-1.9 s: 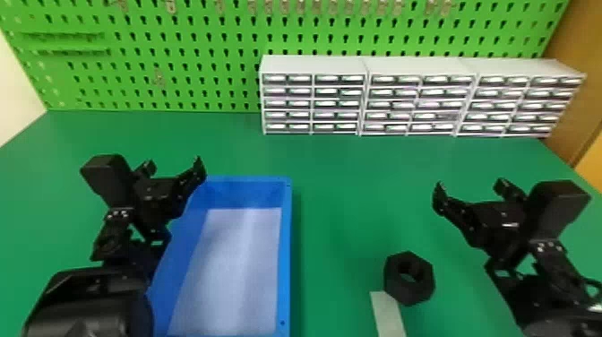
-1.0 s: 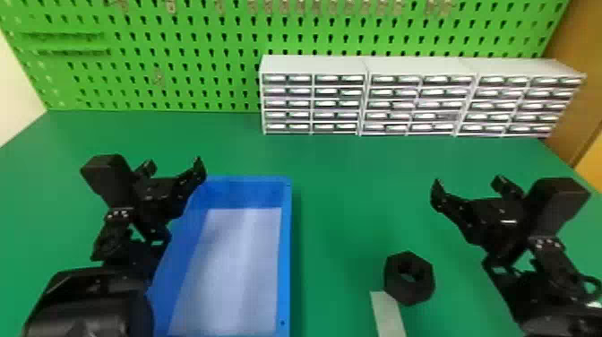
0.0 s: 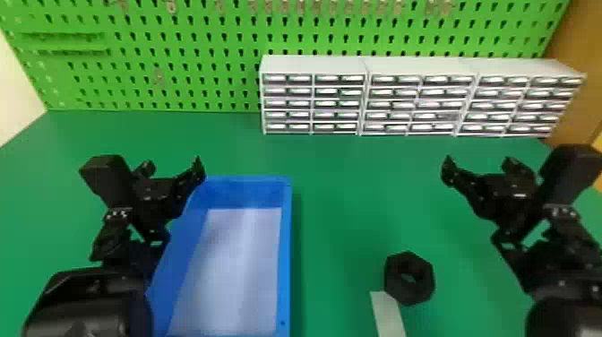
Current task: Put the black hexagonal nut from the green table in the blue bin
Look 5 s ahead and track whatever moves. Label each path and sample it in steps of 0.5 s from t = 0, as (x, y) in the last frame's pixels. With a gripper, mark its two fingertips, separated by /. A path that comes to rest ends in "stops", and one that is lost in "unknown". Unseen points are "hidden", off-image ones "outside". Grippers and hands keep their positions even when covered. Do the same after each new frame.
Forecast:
robot's right gripper: (449, 156)/(503, 159) (444, 150)/(495, 156) (444, 161)/(494, 171) (445, 184)/(497, 192) (426, 201)/(474, 205) (410, 221)/(456, 225) (393, 233)/(436, 235) (405, 228)/(449, 229) (409, 249)/(454, 251) (426, 266)/(473, 270) (423, 270)/(471, 274)

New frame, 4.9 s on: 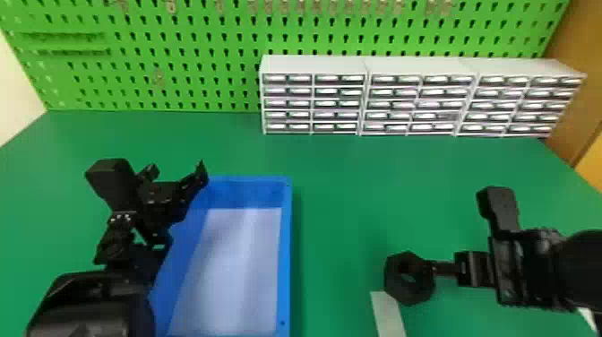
black hexagonal nut: (409, 279) (409, 279) (413, 281) (416, 284) (415, 278) (414, 270) (412, 262) (411, 212) (414, 170) (411, 151) (384, 152)
robot's right gripper: (425, 271)/(473, 275) (420, 272)/(467, 275) (415, 281)/(461, 284) (420, 283)/(447, 286) (426, 281)/(437, 282) (418, 284)/(429, 284) (417, 263)/(428, 264) (408, 215)/(418, 216) (424, 163)/(435, 164) (419, 143)/(430, 142) (390, 148)/(400, 147)

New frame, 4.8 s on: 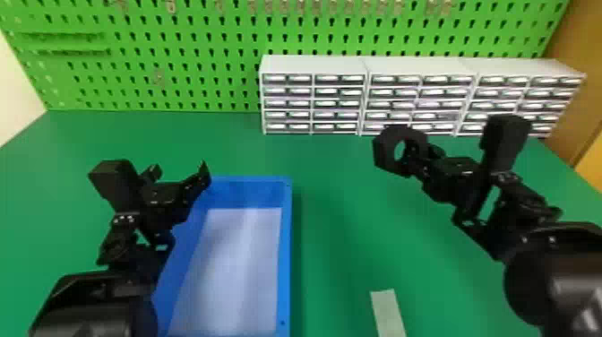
black hexagonal nut: (401, 151) (359, 154) (318, 158) (277, 162) (255, 176) (234, 190) (218, 237) (219, 242) stops
robot's right gripper: (405, 146)/(416, 145) (368, 150)/(378, 148) (328, 150)/(336, 148) (281, 158)/(289, 155) (240, 177)/(249, 172) (233, 183)/(246, 176) (231, 186)/(252, 174) (247, 176)/(268, 167) (305, 149)/(325, 142) (361, 139)/(383, 135) (409, 136)/(433, 133)

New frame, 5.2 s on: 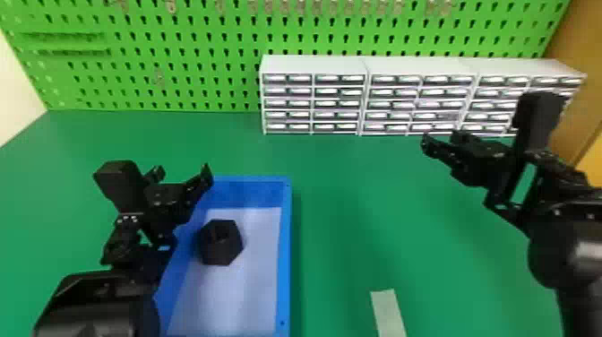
robot's right gripper: (423, 137)/(448, 134) (457, 139)/(485, 136) (491, 131)/(526, 130) (474, 140)/(508, 140) (444, 174)/(475, 171) (444, 184)/(475, 182) (441, 180)/(473, 177) stops

